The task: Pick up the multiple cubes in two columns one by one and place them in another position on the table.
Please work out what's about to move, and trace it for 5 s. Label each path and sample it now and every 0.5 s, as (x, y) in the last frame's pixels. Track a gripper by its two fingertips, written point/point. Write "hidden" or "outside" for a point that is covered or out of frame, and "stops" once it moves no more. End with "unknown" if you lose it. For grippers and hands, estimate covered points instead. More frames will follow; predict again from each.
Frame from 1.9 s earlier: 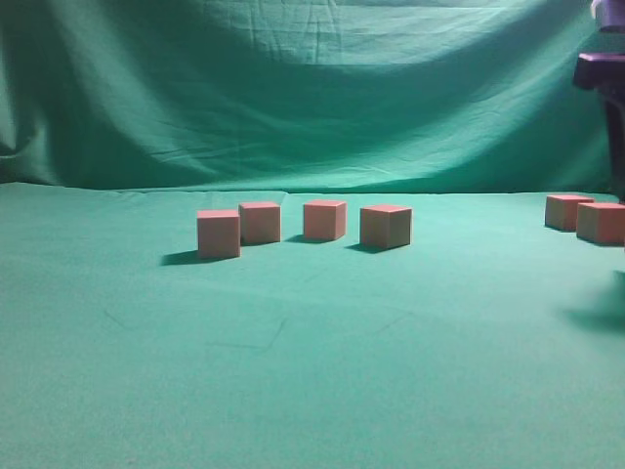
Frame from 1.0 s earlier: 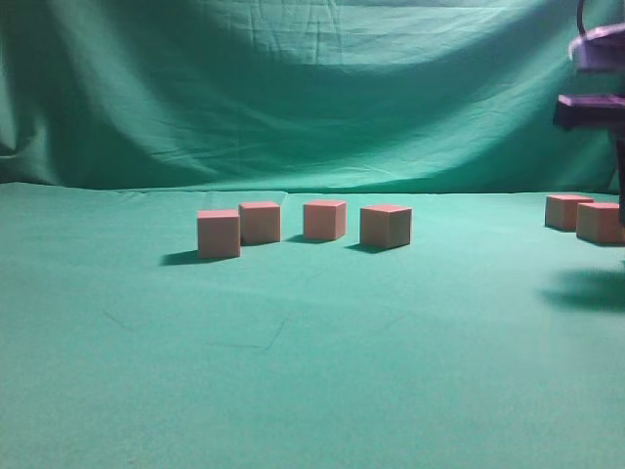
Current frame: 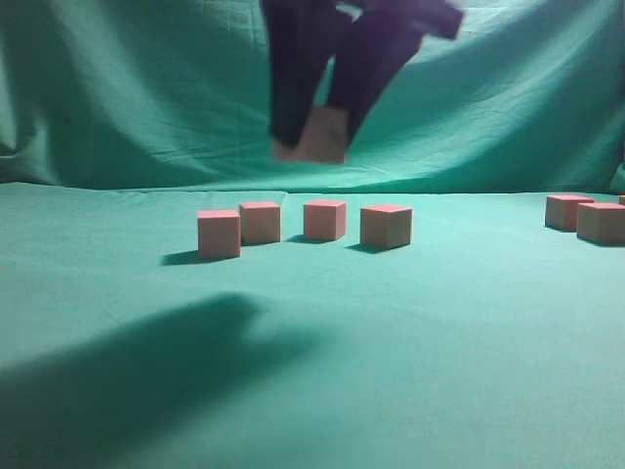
pink cube: (311, 135) (274, 196) (246, 243) stops
black robot gripper: (285, 144)/(338, 143) (250, 206)/(300, 202) (224, 254)/(272, 247) (221, 251)/(268, 244) (223, 252)/(270, 245) (205, 228)/(294, 217) (220, 126)/(309, 115) outside outside outside outside

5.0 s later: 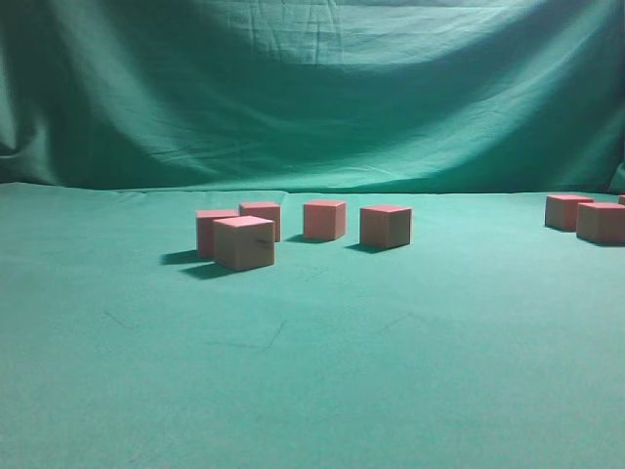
pink cube: hidden hidden hidden (310, 175) (300, 200) (295, 228) (301, 252) (298, 254) stops
black robot gripper: outside outside outside (287, 184)/(326, 177) (278, 210)/(316, 202) (274, 237)/(311, 228) (278, 262)/(319, 251) (275, 269)/(322, 256) (269, 150)/(331, 145) outside (620, 123)/(623, 119)

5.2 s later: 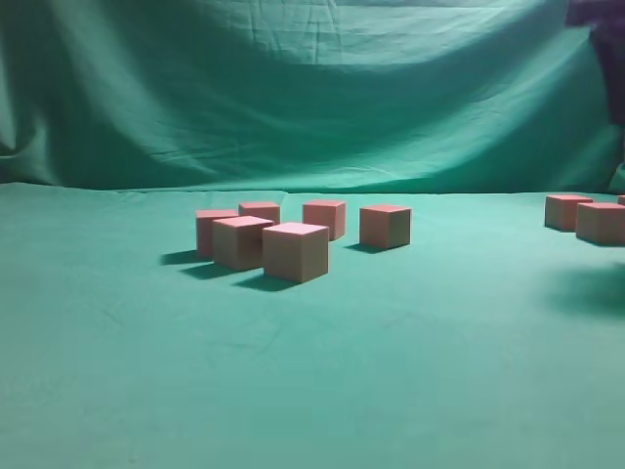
pink cube: (603, 223) (603, 223) (571, 199) (491, 139) (411, 79) (353, 127) (361, 199) (370, 245) (368, 262) stops
black robot gripper: (620, 123)/(623, 119) (597, 189)/(623, 185) (549, 204)/(595, 202) (464, 142)/(519, 146) (379, 80)/(443, 90) (319, 130)/(385, 138) (330, 205)/(390, 202) (341, 255)/(397, 246) (339, 272)/(395, 264) (314, 266)/(423, 250) outside

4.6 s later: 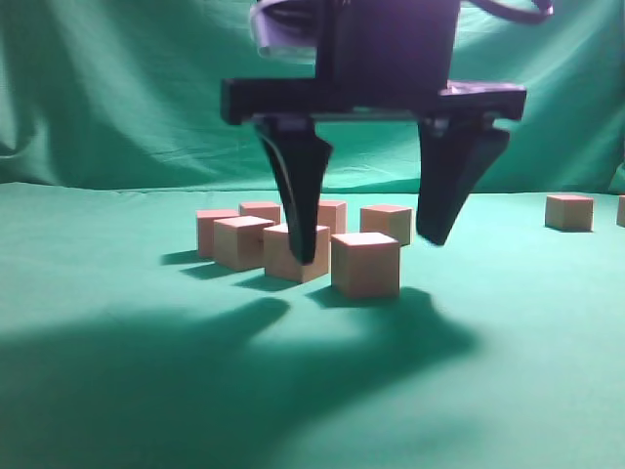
pink cube: hidden hidden hidden hidden hidden hidden (623, 78) (516, 29) (422, 95) (351, 227) (367, 248)
black robot gripper: (305, 263)/(434, 243) outside outside outside outside outside (610, 75)/(623, 74) (486, 26)/(533, 22) (383, 98)/(444, 88) (308, 237)/(369, 221) (324, 260)/(384, 242)

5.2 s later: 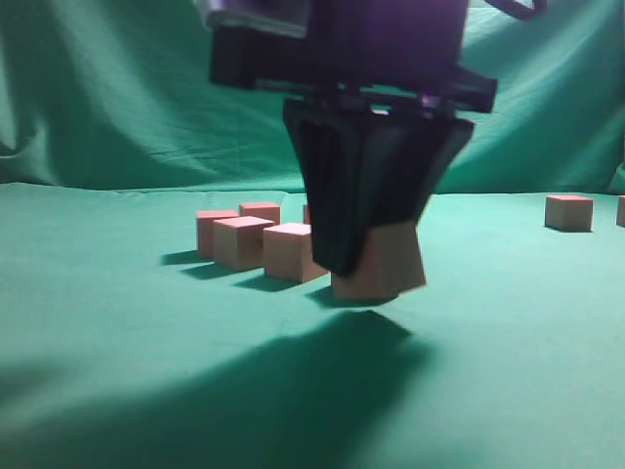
pink cube: (377, 259) (359, 238) (374, 274) (365, 271) (359, 286) stops
black robot gripper: (335, 272)/(394, 251) (320, 246)/(376, 231) (334, 283)/(387, 265) (324, 281)/(380, 262) (303, 284)/(392, 259) (309, 233)/(411, 215) outside (598, 23)/(623, 20) (551, 133)/(615, 128) (520, 202)/(587, 194) (536, 216)/(575, 208)

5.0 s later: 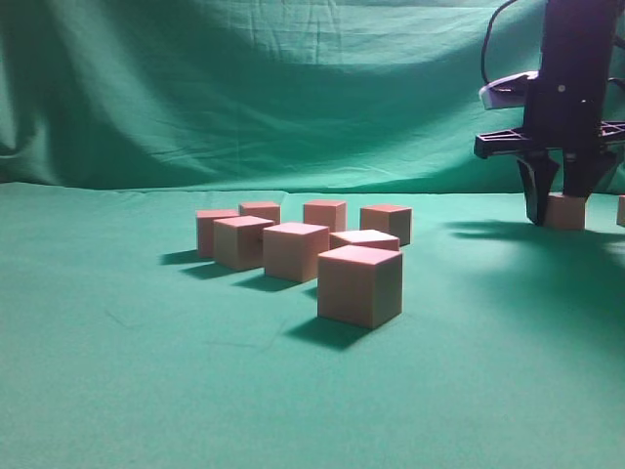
pink cube: (563, 211) (551, 111) (406, 83) (295, 97) (271, 216) (266, 288) (259, 279) (263, 294) (264, 298) stops
black robot gripper: (537, 225)/(575, 217) (521, 122)/(567, 112) (362, 101)/(424, 82) (240, 121)/(313, 94) (213, 246)/(281, 212) (210, 321)/(272, 282) (205, 314)/(266, 275) (210, 328)/(269, 286) (171, 299)/(242, 256) (132, 271)/(216, 227) outside

